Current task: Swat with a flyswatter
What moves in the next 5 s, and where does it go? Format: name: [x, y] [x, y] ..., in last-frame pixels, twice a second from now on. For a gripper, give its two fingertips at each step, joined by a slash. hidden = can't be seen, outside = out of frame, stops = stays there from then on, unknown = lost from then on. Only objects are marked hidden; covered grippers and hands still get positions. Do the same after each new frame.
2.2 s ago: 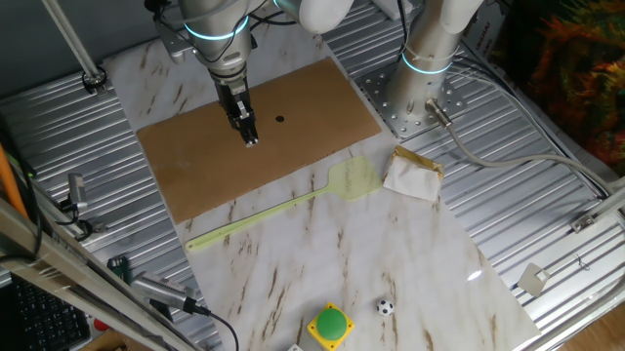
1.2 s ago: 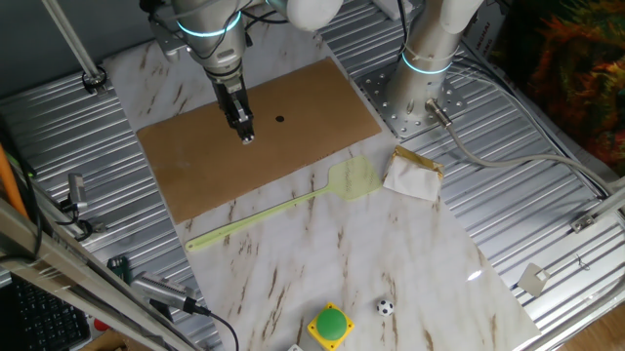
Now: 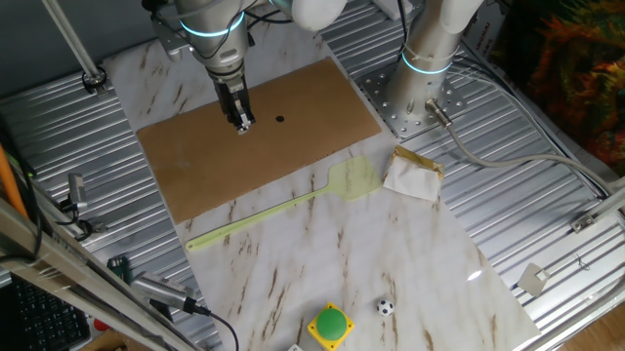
gripper: [242, 131]/[242, 131] [242, 130]/[242, 130] [242, 130]/[242, 130] [253, 156]/[253, 156] [270, 187]/[270, 187] [267, 196]/[267, 196] [266, 201]/[266, 201] [264, 205]/[264, 205] [263, 208]/[263, 208] stops

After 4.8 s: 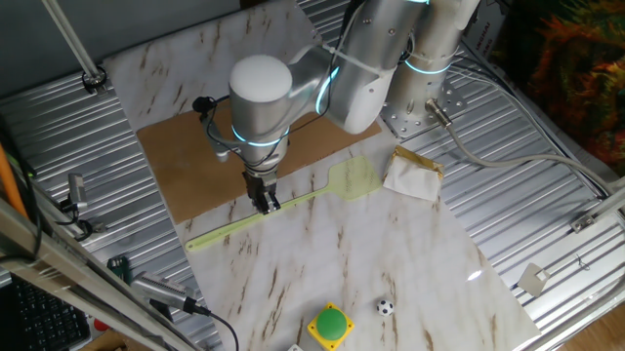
light green flyswatter: [291, 202] [291, 202] [291, 202] [291, 202] [291, 202] [291, 202] [291, 202] [291, 202] [291, 202] [290, 200] [283, 192]

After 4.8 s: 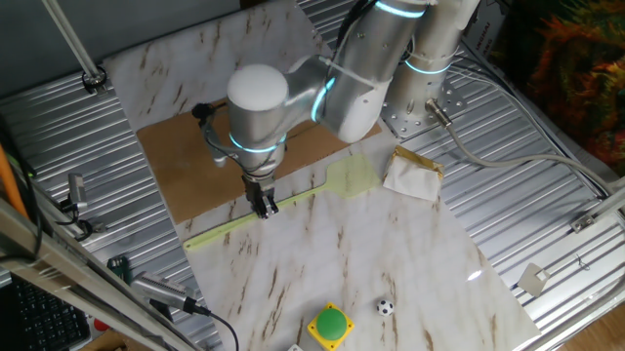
light green flyswatter: [289, 200] [273, 179] [260, 163] [251, 150] [242, 140] [235, 140] [234, 143] [232, 143] stops
gripper: [261, 216]/[260, 213] [251, 211]/[250, 208] [231, 182]/[229, 179] [221, 161]/[219, 158] [216, 159]/[214, 156] [209, 158]/[207, 155] [208, 162]/[206, 159] [208, 163]/[205, 161] stops

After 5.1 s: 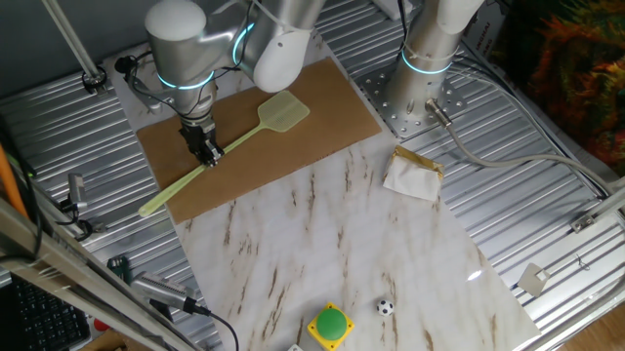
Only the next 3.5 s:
gripper: [207, 168]/[205, 166] [207, 168]/[205, 166] [209, 169]/[203, 164] [213, 173]/[199, 159] [215, 174]/[203, 160] [214, 175]/[212, 168] [237, 191]/[235, 178] [242, 194]/[238, 181]

